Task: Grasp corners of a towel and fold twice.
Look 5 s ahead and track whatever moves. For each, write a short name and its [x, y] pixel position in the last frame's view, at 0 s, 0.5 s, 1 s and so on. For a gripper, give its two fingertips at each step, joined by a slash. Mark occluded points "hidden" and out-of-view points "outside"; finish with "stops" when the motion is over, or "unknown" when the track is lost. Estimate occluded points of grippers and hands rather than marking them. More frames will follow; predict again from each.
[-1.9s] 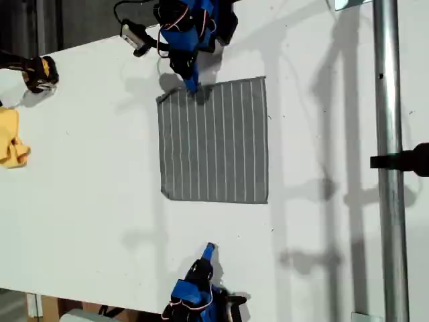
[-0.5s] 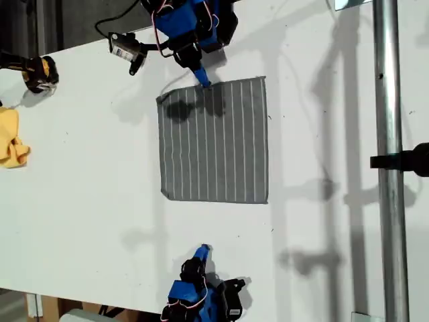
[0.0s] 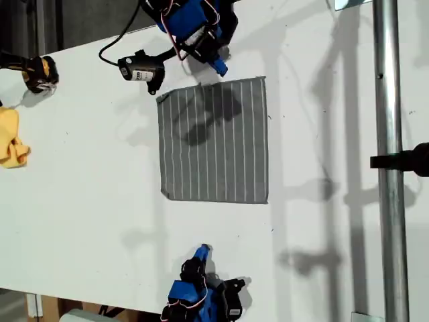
robot's left gripper: [206, 246]/[206, 245] [206, 246]/[206, 245] [206, 246]/[206, 245] [206, 246]/[206, 245] [206, 246]/[206, 245] [207, 246]/[207, 245] [208, 246]/[208, 246] [209, 245]/[209, 244] [209, 236]/[209, 236] [222, 208]/[222, 208] [232, 197]/[236, 193]
robot's right gripper: [219, 73]/[219, 73] [226, 69]/[227, 69] [232, 73]/[248, 81] [233, 77]/[248, 88] [245, 76]/[259, 87] [246, 80]/[258, 90] [244, 82]/[247, 85] [244, 83]/[245, 83] stops

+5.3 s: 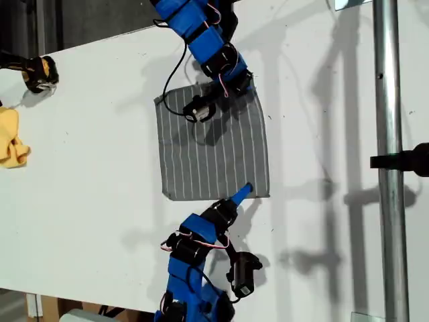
gray striped towel: [212, 141] [212, 141] [212, 141] [211, 141] [210, 141] [213, 140] [214, 139] [198, 140] [182, 139] [175, 139] [180, 140]
robot's left gripper: [234, 197]/[248, 188] [246, 196]/[261, 187] [253, 193]/[268, 184] [256, 193]/[265, 186] [254, 193]/[255, 193] [251, 192]/[252, 192] [240, 192]/[241, 191] [193, 185]/[193, 185] [166, 189]/[166, 188] [156, 191]/[156, 190] [176, 189]/[176, 189]
robot's right gripper: [242, 84]/[242, 84] [242, 85]/[242, 85] [242, 85]/[242, 85] [242, 84]/[242, 84] [241, 84]/[242, 84] [247, 87]/[247, 87] [229, 93]/[229, 93] [180, 96]/[180, 96] [150, 87]/[150, 88] [139, 86]/[139, 86] [173, 90]/[173, 90]

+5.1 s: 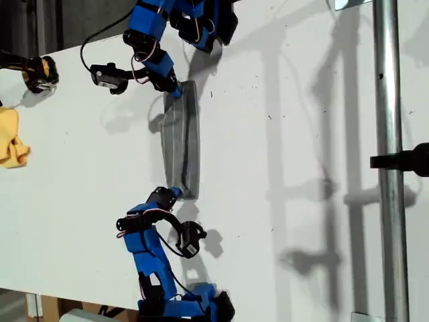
gray striped towel: [181, 140] [184, 140] [184, 140] [184, 141] [184, 141] [184, 141] [184, 141] [184, 145] [185, 156] [184, 155] [186, 123]
robot's left gripper: [178, 189]/[179, 189] [190, 193]/[191, 193] [189, 197]/[191, 194] [179, 203]/[187, 188] [175, 222]/[176, 218] [197, 238]/[197, 238] [199, 241]/[199, 241] [201, 243]/[201, 243] stops
robot's right gripper: [176, 90]/[176, 90] [186, 86]/[186, 86] [183, 82]/[183, 84] [177, 73]/[174, 88] [176, 68]/[171, 78] [182, 69]/[177, 81] [182, 72]/[178, 88] [182, 77]/[179, 95] [180, 99]/[178, 113] [176, 110]/[176, 111] [177, 72]/[176, 73]

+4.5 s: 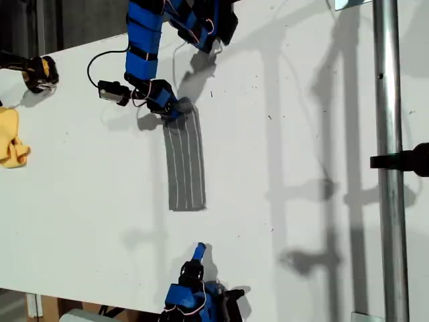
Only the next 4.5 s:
gray striped towel: [184, 155] [186, 121] [186, 134] [185, 143] [184, 148] stops
robot's left gripper: [202, 244]/[202, 244] [202, 244]/[202, 244] [202, 244]/[202, 244] [202, 244]/[202, 244] [202, 244]/[202, 244] [202, 244]/[202, 244] [203, 244]/[203, 244] [205, 242]/[205, 241] [208, 240]/[208, 240] [210, 246]/[211, 246]
robot's right gripper: [176, 109]/[176, 109] [177, 70]/[177, 71] [171, 109]/[171, 110] [170, 136]/[170, 137] [180, 154]/[180, 155] [168, 170]/[168, 186] [153, 169]/[153, 182] [171, 106]/[171, 106] [200, 83]/[200, 83] [206, 83]/[204, 87]

